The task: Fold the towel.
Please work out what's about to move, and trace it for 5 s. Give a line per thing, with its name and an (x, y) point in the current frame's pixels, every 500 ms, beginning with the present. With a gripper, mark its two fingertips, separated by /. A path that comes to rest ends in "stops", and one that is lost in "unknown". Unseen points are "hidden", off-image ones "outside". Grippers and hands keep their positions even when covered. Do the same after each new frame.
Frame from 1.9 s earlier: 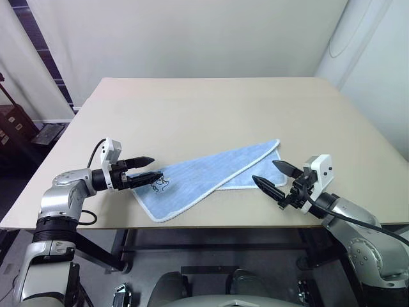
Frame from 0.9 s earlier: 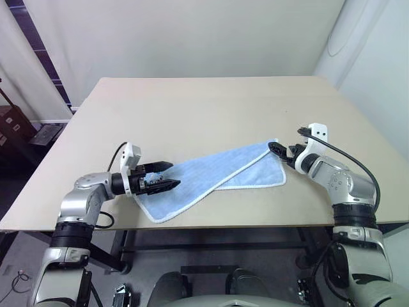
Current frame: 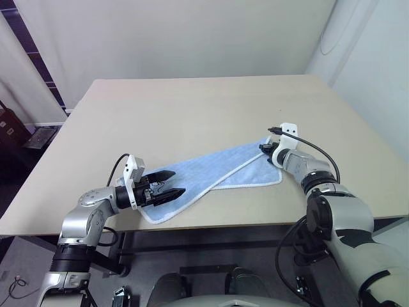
light blue towel: (201, 177) (208, 167) (208, 161) (207, 161) (209, 153) (217, 130) (217, 125) (218, 124) (218, 118) (217, 106) (215, 93)
left gripper: (176, 173)/(185, 189) (178, 181)/(186, 201) (177, 195)/(182, 219) (173, 199)/(176, 216) (173, 207)/(175, 212) (186, 206)/(187, 209) (195, 196)/(198, 210) (194, 194)/(196, 203) (184, 173)/(185, 178) (163, 123)/(165, 126) (142, 72)/(144, 75)
right gripper: (259, 146)/(263, 148) (264, 115)/(266, 115) (262, 100)/(264, 100) (261, 101)/(264, 100) (266, 82)/(269, 82) (262, 49)/(265, 49) (260, 43)/(263, 42) (262, 44)/(265, 43) (269, 45)/(272, 45) (279, 49)/(282, 48) (289, 52)/(291, 51)

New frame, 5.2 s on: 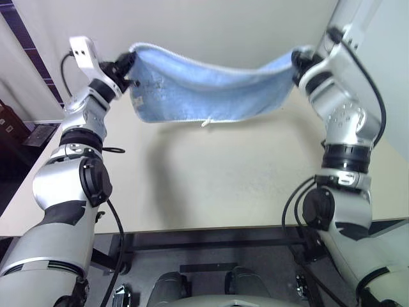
light blue towel: (214, 88) (220, 142) (229, 170) (224, 180) (219, 173) (218, 171) (217, 169) stops
left gripper: (134, 52)/(136, 54) (151, 130)/(153, 132) (143, 171)/(145, 175) (137, 180)/(139, 182) (144, 155)/(146, 157) (150, 152)/(151, 154) (150, 149)/(151, 151) (150, 149)/(151, 151) (149, 150)/(150, 152) (145, 146)/(152, 151) (150, 154)/(156, 162)
right gripper: (293, 54)/(295, 52) (307, 129)/(308, 127) (305, 178)/(305, 176) (302, 193)/(304, 191) (289, 155)/(290, 153) (276, 153)/(278, 152) (273, 150)/(275, 149) (273, 150)/(275, 149) (267, 149)/(269, 148) (277, 137)/(282, 152) (296, 152)/(297, 166)

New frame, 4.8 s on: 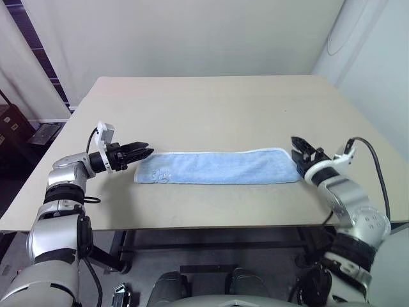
light blue towel: (216, 167) (216, 167) (216, 167) (216, 167) (216, 167) (212, 166) (203, 165) (194, 166) stops
left gripper: (149, 145)/(154, 150) (152, 168)/(158, 181) (155, 172)/(162, 185) (155, 172)/(161, 185) (154, 173)/(161, 185) (153, 172)/(161, 184) (153, 170)/(161, 182) (154, 168)/(162, 180) (154, 169)/(162, 181) (164, 150)/(169, 158) (201, 154)/(204, 158)
right gripper: (291, 137)/(292, 151) (304, 174)/(305, 188) (281, 161)/(283, 174) (283, 160)/(286, 175) (285, 160)/(288, 175) (275, 157)/(278, 170) (250, 152)/(252, 159) (221, 154)/(222, 156) (206, 164)/(207, 166) (215, 149)/(218, 154) (227, 147)/(229, 151)

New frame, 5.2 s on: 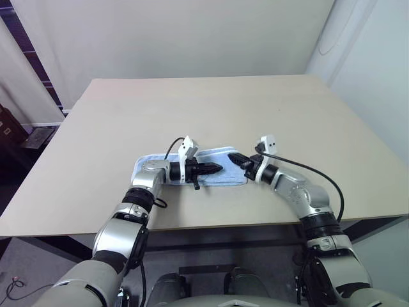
light blue towel: (191, 168) (191, 168) (191, 168) (191, 168) (192, 168) (195, 168) (196, 168) (200, 166) (213, 163) (224, 165) (227, 166)
left gripper: (222, 166)/(223, 168) (213, 171)/(215, 175) (181, 167)/(185, 173) (137, 175)/(141, 181) (138, 176)/(131, 189) (152, 164)/(145, 181) (155, 163)/(150, 174) (163, 159)/(161, 161) (196, 155)/(195, 157) (235, 166)/(233, 168) (242, 167)/(243, 170)
right gripper: (228, 154)/(229, 156) (221, 161)/(222, 163) (216, 157)/(218, 159) (214, 154)/(215, 156) (214, 152)/(216, 154) (224, 149)/(225, 151) (227, 150)/(228, 151) (237, 151)/(238, 152) (254, 153)/(255, 155) (267, 157)/(268, 159) (273, 157)/(274, 159)

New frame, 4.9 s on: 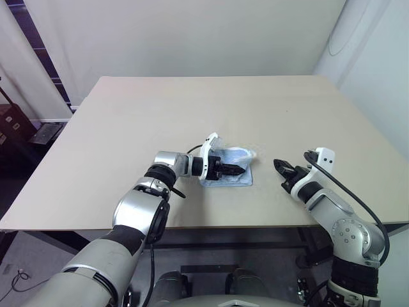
light blue towel: (227, 166) (228, 167) (229, 167) (227, 168) (225, 167) (222, 167) (213, 167) (212, 166) (251, 149) (327, 137) (323, 143)
left gripper: (245, 170)/(244, 172) (231, 154)/(236, 163) (215, 145)/(216, 146) (221, 165)/(221, 167) (207, 152)/(214, 160) (179, 155)/(185, 168) (177, 164)/(183, 177) (179, 161)/(185, 173) (183, 158)/(189, 168) (192, 157)/(198, 168) (187, 162)/(194, 172)
right gripper: (273, 160)/(275, 162) (269, 145)/(270, 147) (245, 134)/(246, 136) (228, 160)/(229, 162) (229, 157)/(231, 159) (243, 164)/(254, 170) (217, 165)/(226, 171) (219, 168)/(222, 169) (258, 147)/(260, 148) (332, 134)/(334, 136) (325, 148)/(327, 150)

